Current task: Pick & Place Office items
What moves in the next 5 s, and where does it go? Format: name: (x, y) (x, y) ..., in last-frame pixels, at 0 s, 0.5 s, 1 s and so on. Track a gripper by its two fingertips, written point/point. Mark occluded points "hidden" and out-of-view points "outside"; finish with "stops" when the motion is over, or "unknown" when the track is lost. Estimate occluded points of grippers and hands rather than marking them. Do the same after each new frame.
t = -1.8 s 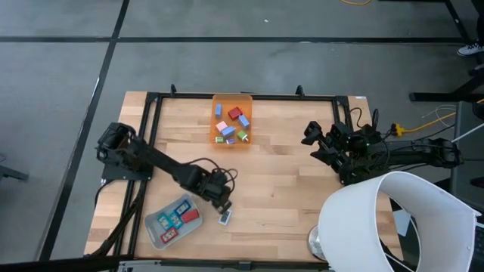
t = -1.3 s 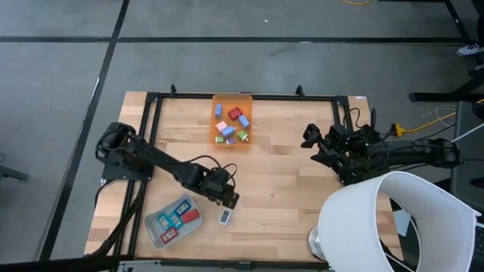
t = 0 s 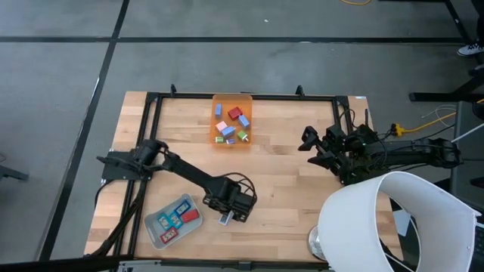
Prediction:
white stamp with dark label: (225, 217) (224, 217) (230, 211) (239, 204) hidden hidden hidden hidden (184, 225) stops
robot's left gripper: (220, 212)/(233, 218) (218, 210)/(229, 215) (222, 210)/(228, 214) (247, 191)/(253, 195) (235, 173)/(241, 177) (203, 202)/(209, 206) (180, 210)/(186, 213) (178, 215)/(188, 221) (198, 189)/(209, 196) (207, 147)/(210, 159) (183, 121)/(181, 128)
robot's right gripper: (308, 160)/(298, 149) (306, 160)/(297, 150) (306, 160)/(297, 149) (307, 160)/(297, 149) (307, 159)/(297, 148) (306, 156)/(297, 146) (304, 153)/(296, 142) (304, 151)/(296, 140) (308, 149)/(299, 138) (343, 162)/(325, 154) (344, 164)/(325, 158)

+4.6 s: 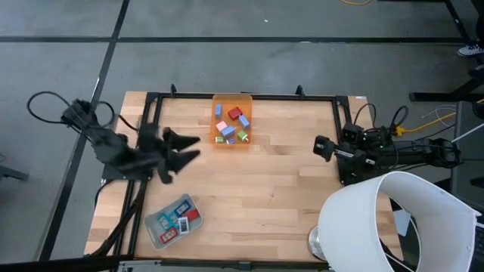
robot's left gripper: (201, 140)/(202, 152) (184, 130)/(179, 141) (179, 164)/(166, 183) (178, 170)/(167, 185) (183, 165)/(176, 178) (189, 182)/(181, 194) (190, 192)/(182, 202) (189, 196)/(180, 205) (188, 175)/(178, 183) (187, 159)/(179, 166) (191, 165)/(186, 173)
robot's right gripper: (345, 166)/(326, 159) (345, 163)/(326, 157) (409, 197)/(391, 193) (401, 198)/(386, 192) (344, 183)/(329, 173) (324, 181)/(312, 171) (313, 181)/(305, 169) (313, 181)/(305, 169) (317, 180)/(309, 168) stops

